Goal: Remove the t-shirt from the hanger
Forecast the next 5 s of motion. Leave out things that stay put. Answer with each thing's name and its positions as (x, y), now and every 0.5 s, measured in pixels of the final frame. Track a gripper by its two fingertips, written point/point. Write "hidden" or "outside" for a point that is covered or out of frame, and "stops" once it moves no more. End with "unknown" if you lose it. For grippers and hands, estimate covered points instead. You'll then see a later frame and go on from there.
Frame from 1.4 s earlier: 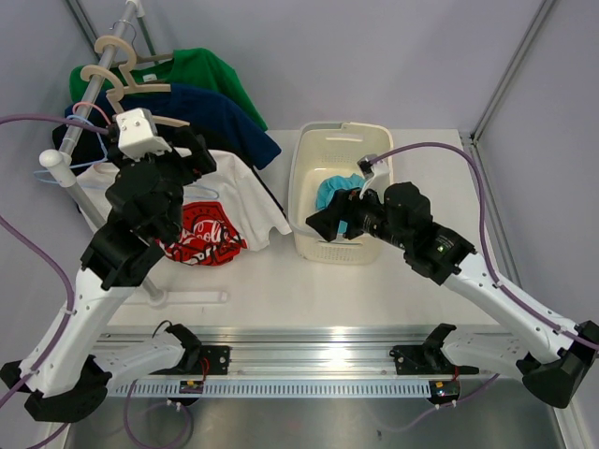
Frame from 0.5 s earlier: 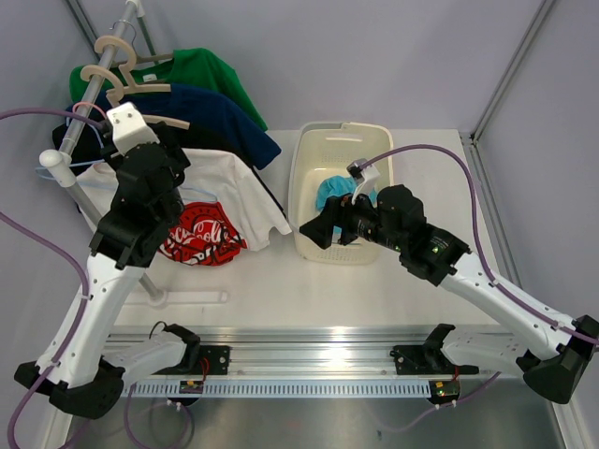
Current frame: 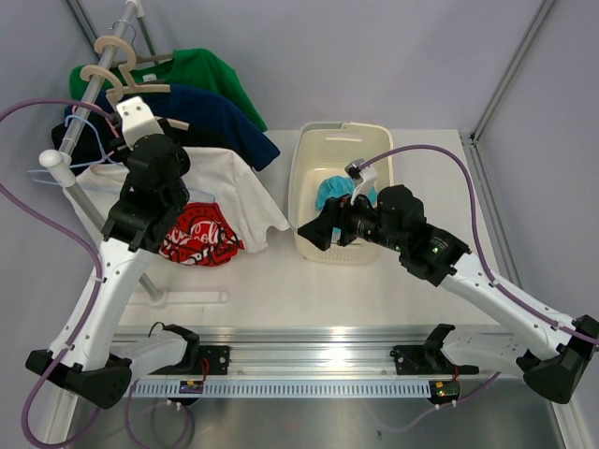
white t-shirt with red print: (187, 205) (185, 206) (183, 207) (183, 228) (179, 231) (177, 234) (177, 235) (178, 234) (182, 236) stops
pink wire hanger: (131, 154) (129, 154) (127, 154) (126, 163) (123, 164) (122, 164) (127, 169) (133, 173) (136, 177) (139, 179) (140, 183)
black t-shirt: (167, 172) (169, 171) (172, 171) (182, 177) (179, 181) stops
robot's left gripper: (140, 151)/(164, 140) (130, 149)/(157, 137) (123, 145)/(144, 136) (127, 141)/(128, 141) (116, 141)/(116, 141) (110, 139)/(111, 139) (116, 150)/(116, 150) (124, 153)/(125, 153) (132, 156)/(133, 156) (134, 159)/(135, 159) (134, 162)/(134, 162)
robot's right gripper: (300, 230)/(321, 219) (295, 236)/(316, 224) (294, 237)/(314, 225) (292, 239)/(312, 227) (292, 239)/(312, 227) (292, 240)/(312, 227) (291, 239)/(311, 226) (236, 228)/(257, 197) (186, 251)/(204, 221) (186, 227)/(214, 191) (155, 241)/(178, 210)

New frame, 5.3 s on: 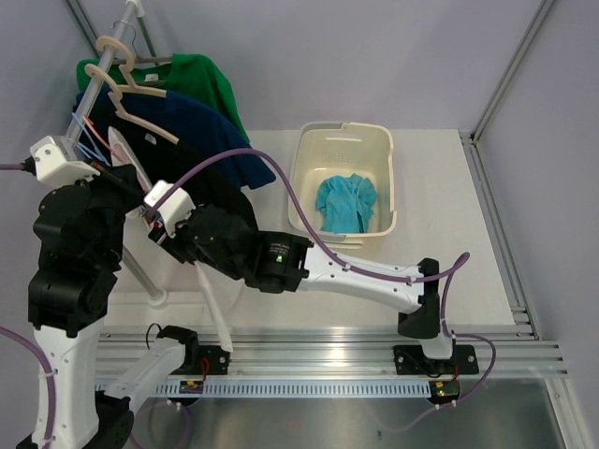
white t-shirt with red print: (180, 239) (210, 239) (241, 239) (254, 247) (251, 253) (252, 255) (260, 251) (279, 244) (300, 244) (295, 249) (286, 260)
pink wire hanger: (137, 187) (196, 193) (255, 198) (258, 209) (257, 213) (258, 215) (252, 208) (259, 197) (276, 195) (279, 199) (283, 200)
black t-shirt: (178, 182) (173, 175) (169, 169) (171, 168) (171, 169) (171, 170) (171, 171) (171, 173) stops
robot's left gripper: (132, 164)/(132, 164) (138, 172)/(167, 161) (163, 177)/(195, 181) (223, 161)/(245, 174) (267, 175)/(279, 188) (269, 180)/(269, 180) (249, 166)/(249, 166) (246, 157)/(247, 157) (278, 157)/(279, 157) (261, 154)/(261, 155) (246, 152)/(246, 152)
robot's right gripper: (160, 235)/(173, 218) (184, 236)/(195, 221) (267, 237)/(278, 222) (280, 249)/(290, 234) (279, 253)/(288, 237) (281, 253)/(291, 238) (302, 257)/(325, 230) (348, 239)/(348, 239) (402, 239)/(402, 239) (407, 244)/(407, 244) (389, 245)/(389, 245)

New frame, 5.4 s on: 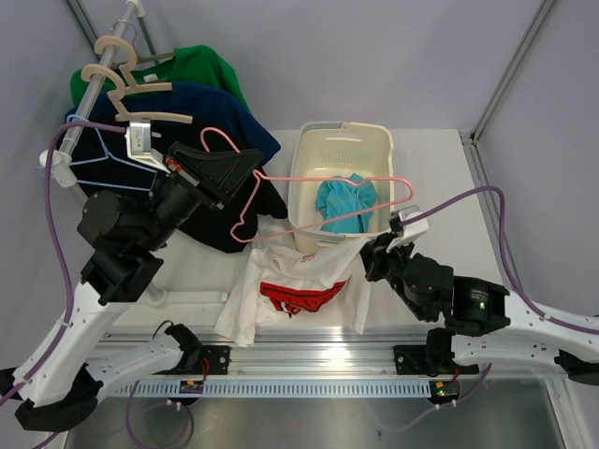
white t-shirt with red print: (295, 281) (303, 286) stops
pink wire hanger: (304, 196) (292, 215) (275, 233) (266, 247) (262, 258) (259, 265) (262, 269) (265, 256) (267, 208) (249, 171) (201, 152)
robot's left gripper: (260, 151)/(260, 151) (261, 167)/(261, 167) (262, 194)/(263, 194) (261, 208)/(261, 208) (261, 221)/(261, 222) (261, 228)/(261, 229) (263, 235)/(264, 235) (259, 230)/(265, 239) (221, 198)/(246, 228) (145, 219)/(169, 253) (179, 244)/(204, 276)
robot's right gripper: (359, 240)/(359, 240) (397, 244)/(397, 244) (375, 254)/(403, 251) (334, 234)/(359, 206) (293, 279)/(302, 259) (313, 291)/(322, 264) (305, 286)/(313, 266) (306, 277)/(306, 277) (317, 245)/(317, 245) (294, 184)/(294, 184) (243, 176)/(243, 176)

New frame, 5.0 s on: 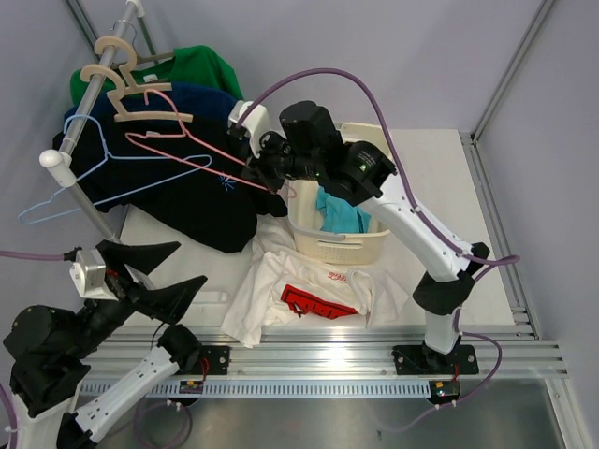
pink wire hanger: (201, 152) (186, 151) (172, 150) (154, 146) (137, 148) (121, 147) (119, 136) (121, 144) (117, 150) (125, 154) (129, 153)
robot's left gripper: (180, 243)/(205, 274) (174, 253)/(197, 287) (183, 262)/(202, 302) (187, 262)/(206, 302) (187, 262)/(206, 302) (181, 266)/(200, 307) (181, 266)/(200, 308) (183, 267)/(202, 308) (180, 269)/(199, 310) (176, 258)/(199, 296) (219, 234)/(243, 261)
robot's right gripper: (244, 174)/(244, 174) (243, 196)/(243, 196) (218, 170)/(218, 170) (196, 159)/(196, 159) (183, 162)/(183, 162) (170, 170)/(170, 170) (164, 159)/(164, 159) (165, 169)/(165, 169) (163, 174)/(167, 166) (184, 176)/(205, 145) (288, 178)/(323, 153)

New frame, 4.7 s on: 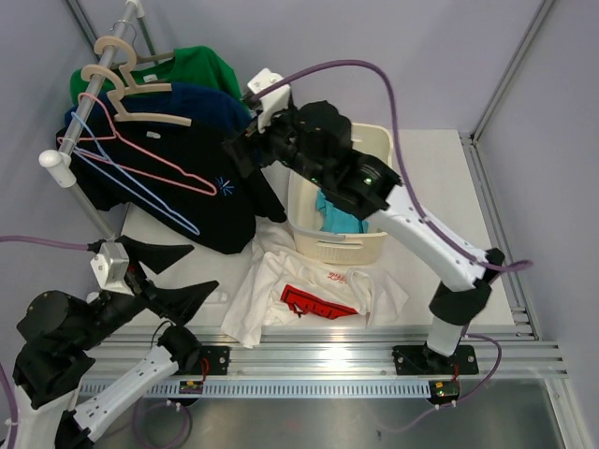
white t-shirt with red print: (307, 288) (307, 288) (307, 288) (312, 288) (336, 273) (331, 164) (327, 101) (335, 149) (343, 192) stops
robot's left gripper: (194, 246)/(218, 279) (251, 244)/(276, 261) (270, 272)/(299, 284) (287, 281)/(292, 282) (312, 251)/(313, 252) (328, 91)/(329, 91) (331, 73)/(333, 73) (345, 171)/(346, 171) (338, 192)/(340, 193) (321, 173)/(354, 181) (250, 141)/(291, 146)
robot's right gripper: (224, 145)/(256, 113) (327, 230)/(359, 209) (362, 245)/(392, 226) (368, 250)/(395, 229) (374, 252)/(400, 229) (385, 254)/(410, 231) (396, 257)/(419, 233) (395, 258)/(417, 234) (395, 259)/(417, 235) (393, 263)/(413, 237) (384, 261)/(406, 236)

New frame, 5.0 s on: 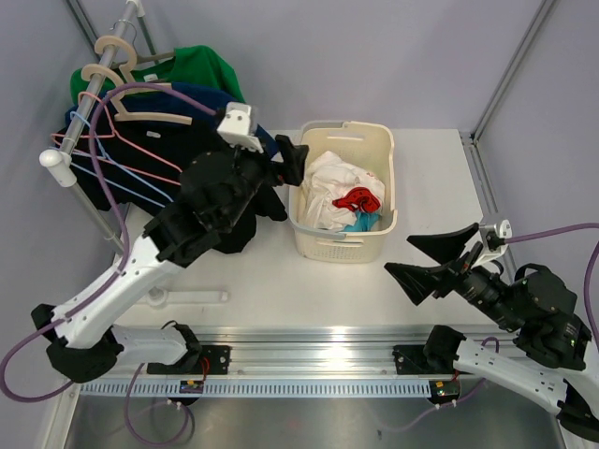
beige plastic hanger: (131, 105) (131, 105) (131, 105) (131, 105) (131, 105) (131, 105) (131, 105) (131, 105) (130, 105) (128, 101) (126, 93)
robot's left gripper: (265, 139)/(306, 146) (189, 147)/(230, 137) (148, 129)/(182, 106) (155, 118)/(188, 101) (129, 112)/(153, 98) (111, 101)/(128, 89) (114, 98)/(130, 89) (107, 90)/(119, 82) (109, 81)/(109, 80) (105, 78)/(106, 77) (106, 67)/(107, 67)
robot's right gripper: (385, 262)/(407, 236) (376, 264)/(396, 237) (374, 271)/(392, 242) (370, 275)/(387, 245) (362, 281)/(378, 249) (351, 279)/(368, 248) (353, 279)/(370, 248) (351, 279)/(368, 249) stops

